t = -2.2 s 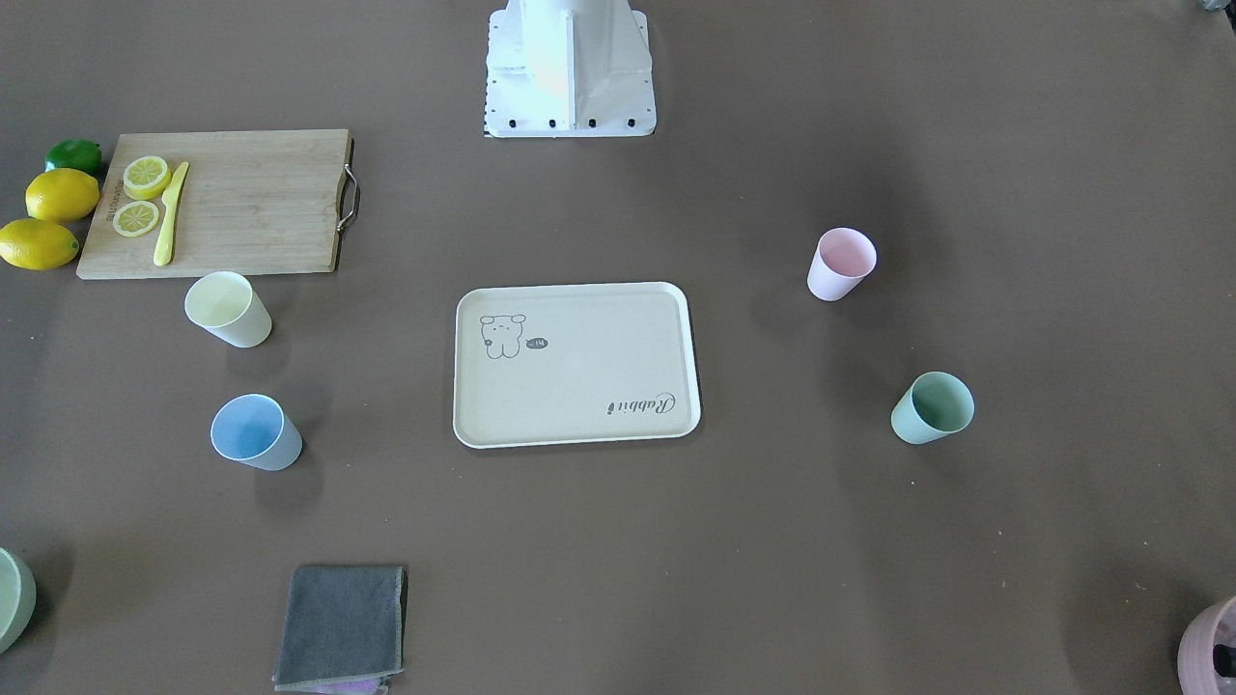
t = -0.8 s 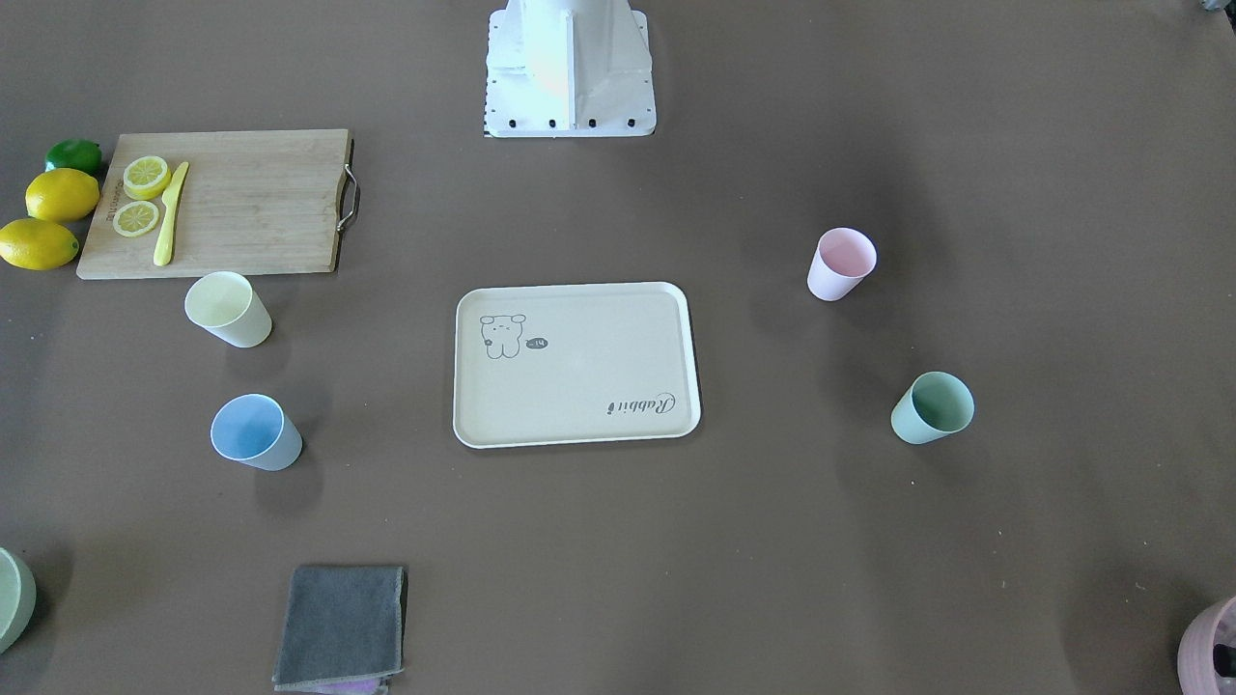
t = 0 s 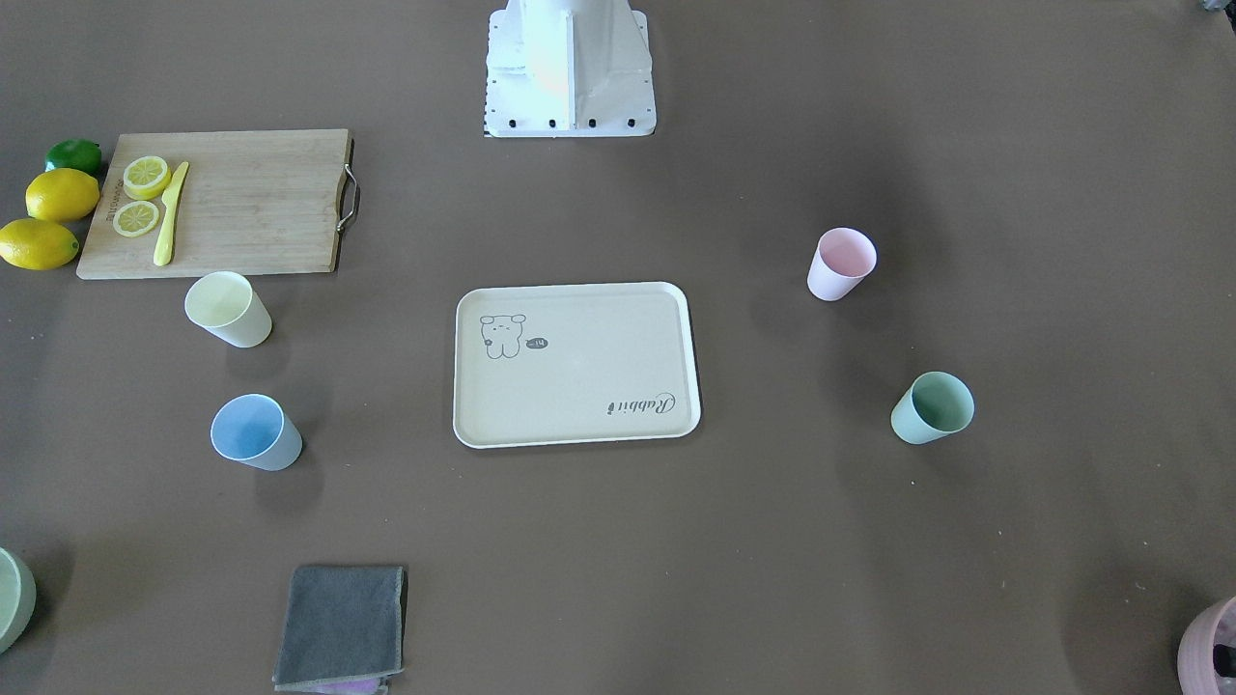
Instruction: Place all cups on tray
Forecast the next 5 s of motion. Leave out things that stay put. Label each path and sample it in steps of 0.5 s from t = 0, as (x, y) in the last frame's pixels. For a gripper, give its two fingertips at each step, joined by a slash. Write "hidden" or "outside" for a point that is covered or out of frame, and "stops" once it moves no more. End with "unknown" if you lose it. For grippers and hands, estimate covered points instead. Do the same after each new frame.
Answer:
robot's right gripper: outside outside outside outside outside outside outside outside outside outside (83, 372)/outside

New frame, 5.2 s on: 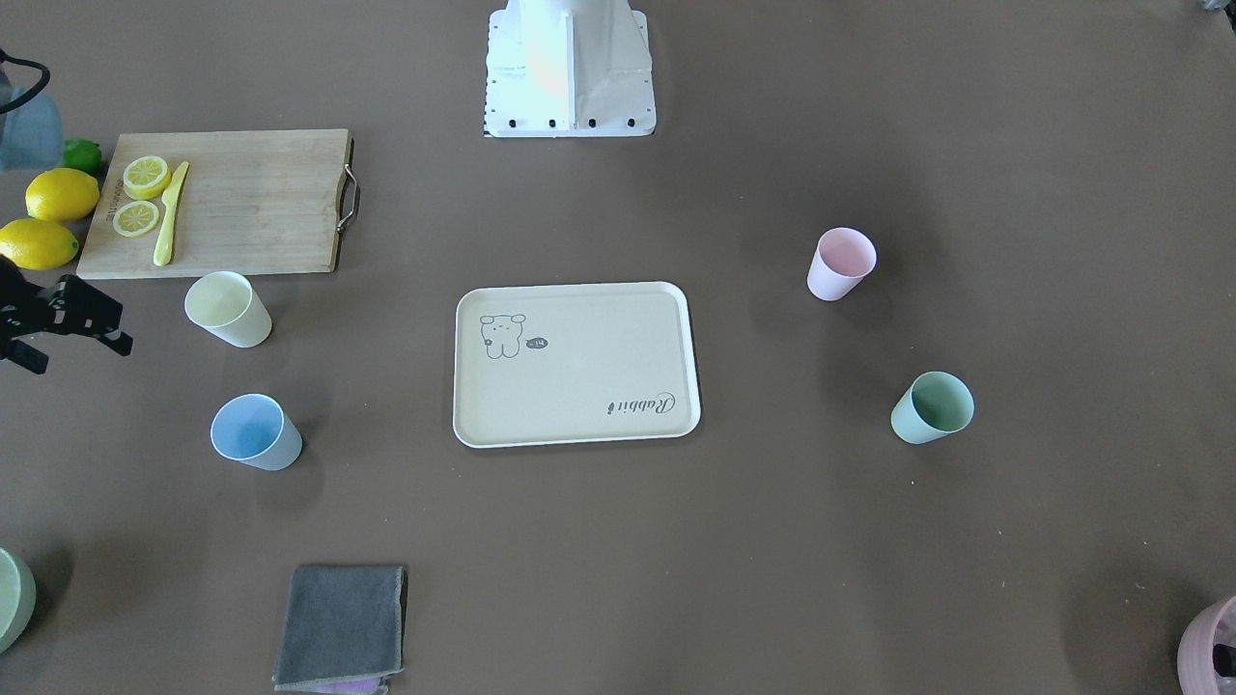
cream cup: (228, 309) (228, 309) (228, 309) (228, 309) (246, 307) (263, 305) (303, 300) (397, 288) (449, 290) (476, 300) (504, 309)
robot's left gripper: outside outside outside outside outside outside outside (1182, 306)/(1119, 300) (1085, 277)/(1023, 268) (1060, 273)/(998, 264) (1029, 266)/(967, 257)
robot's right gripper: (131, 347)/(51, 365) (212, 310)/(137, 323) (215, 302)/(142, 313) (226, 297)/(157, 308) (212, 309)/(197, 311) (208, 308)/(206, 309) (283, 308)/(281, 309) (402, 287)/(399, 287) (458, 275)/(456, 275) (483, 295)/(480, 295) (488, 315)/(486, 315)

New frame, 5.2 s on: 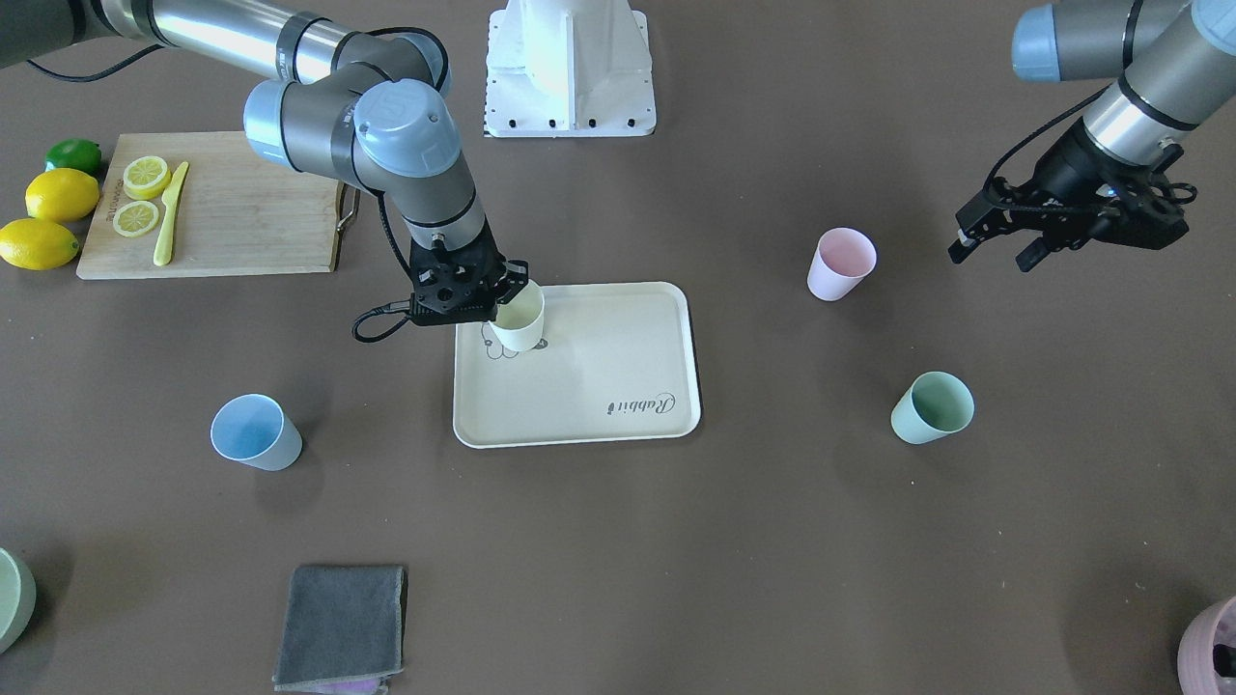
pink cup: (840, 263) (840, 263) (840, 263) (840, 262) (837, 262) (835, 261) (795, 263) (725, 266) (655, 270) (639, 280) (634, 292)
robot's left gripper: (1015, 267)/(953, 258) (981, 257)/(920, 249) (933, 250)/(873, 245) (889, 249)/(834, 246) (881, 258)/(836, 256) (855, 262)/(854, 262) (832, 272)/(830, 272) (725, 256)/(724, 256) (672, 265)/(670, 265) (665, 278)/(663, 279) (661, 291)/(659, 291)
robot's right gripper: (489, 316)/(486, 317) (504, 312)/(457, 314) (488, 294)/(412, 298) (431, 308)/(351, 310) (374, 317)/(292, 320) (298, 331)/(215, 336) (241, 347)/(155, 353) (221, 365)/(135, 369) (211, 381)/(125, 383) (208, 409)/(124, 413) (209, 419)/(126, 425)

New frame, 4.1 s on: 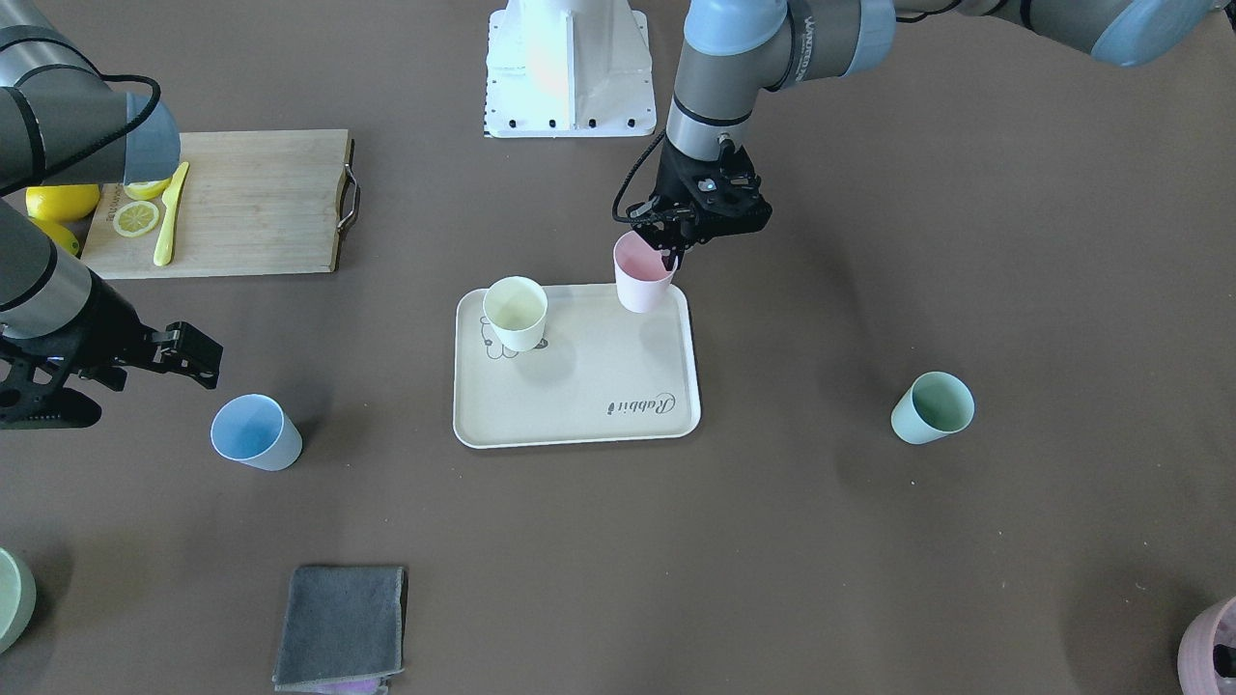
pink cup: (643, 270) (638, 282) (634, 294) (632, 302) (634, 307) stops
blue cup: (255, 432) (255, 432) (255, 432) (255, 432) (255, 432) (255, 432) (255, 432) (255, 432) (261, 429) (279, 419) (312, 403)
robot's left gripper: (668, 268)/(667, 269) (666, 279)/(664, 280) (659, 292)/(657, 292) (654, 299)/(652, 299) (676, 304)/(644, 309) (707, 307)/(642, 314) (719, 312)/(651, 319) (720, 312)/(652, 318) (722, 314)/(654, 320) (759, 332)/(687, 337) (892, 371)/(814, 372)
robot's right gripper: (210, 382)/(124, 385) (209, 414)/(124, 419) (210, 419)/(126, 424) (210, 417)/(127, 423) (214, 415)/(131, 421) (226, 411)/(144, 418) (232, 418)/(150, 425) (244, 422)/(164, 429) (247, 420)/(183, 427) (238, 425)/(234, 425) (272, 395)/(269, 395)

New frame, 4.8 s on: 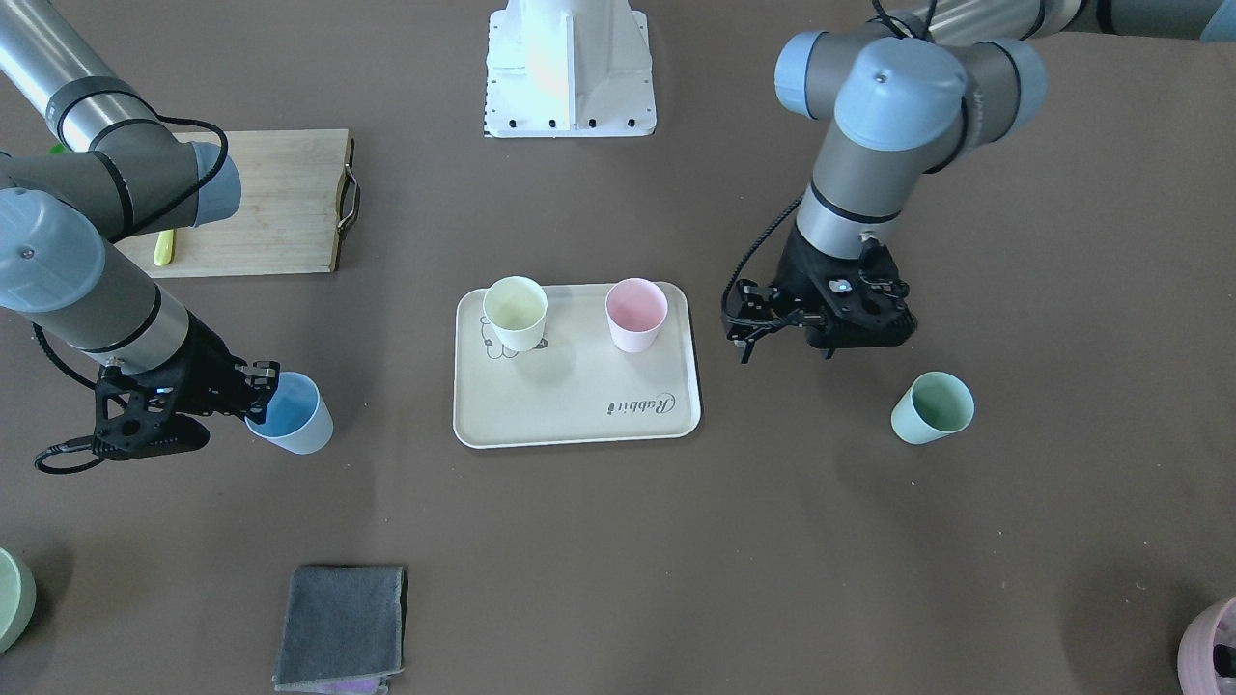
blue cup: (288, 413) (340, 392) (392, 371) (444, 350) (476, 363) (508, 376) (511, 387) (508, 397) stops
robot's left gripper: (821, 353)/(746, 356) (957, 384)/(878, 383) (1034, 425)/(953, 421) (1057, 457)/(980, 450) (1066, 461)/(989, 454) (1066, 462)/(989, 455) (1065, 462)/(988, 455) (1050, 442)/(976, 432) (1035, 419)/(964, 408) (993, 414)/(928, 404) (973, 419)/(952, 415)
robot's right gripper: (260, 416)/(257, 416) (292, 369)/(288, 369) (364, 341)/(361, 341) (416, 350)/(413, 351) (455, 388)/(453, 388) (481, 379)/(479, 379) (488, 389)/(479, 389) (502, 407)/(440, 405) (490, 411)/(409, 409) (471, 416)/(388, 412) (451, 422)/(366, 418)

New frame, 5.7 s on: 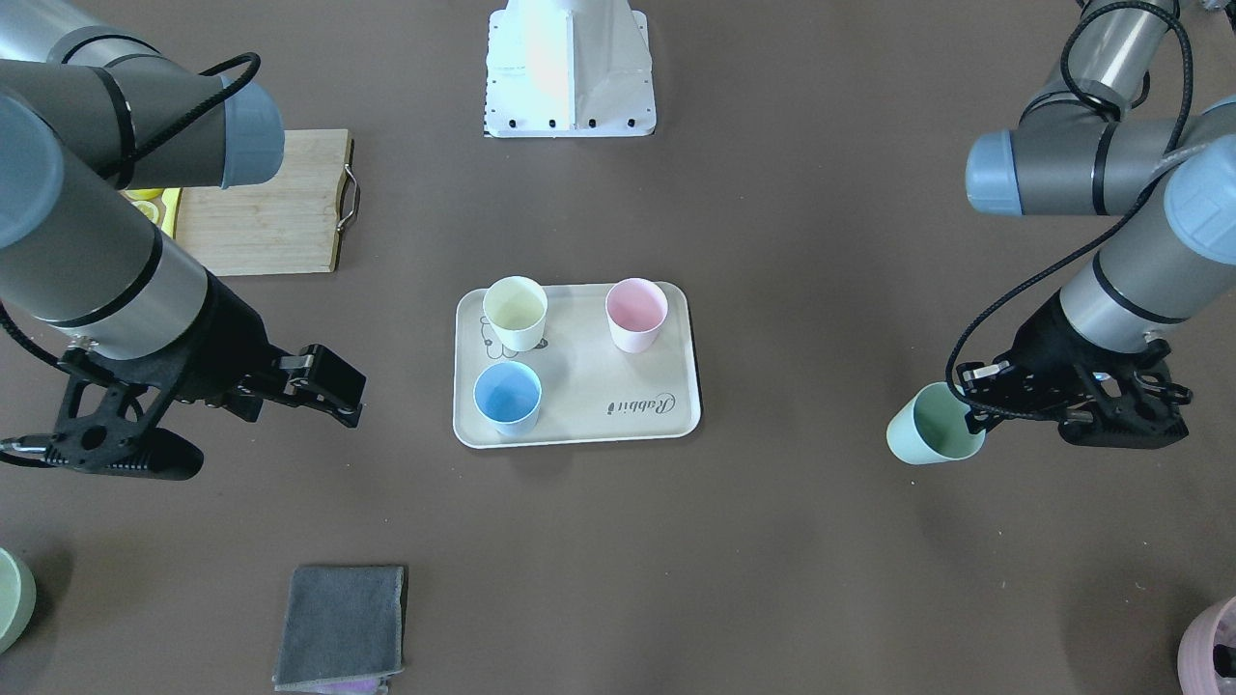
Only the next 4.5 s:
green cup: (937, 425) (838, 414) (739, 403) (641, 392) stops
robot's left gripper: (970, 424)/(968, 424) (791, 395)/(789, 395) (680, 368)/(678, 368) (669, 386)/(667, 386) (674, 388)/(666, 389) (762, 366)/(694, 364) (1047, 385)/(953, 375) outside/(1213, 355) outside outside
robot's right gripper: (352, 416)/(259, 413) (227, 427)/(132, 428) (168, 425)/(71, 428) (160, 423)/(63, 426) (162, 423)/(64, 426) (152, 420)/(56, 422) (53, 389)/outside outside outside outside

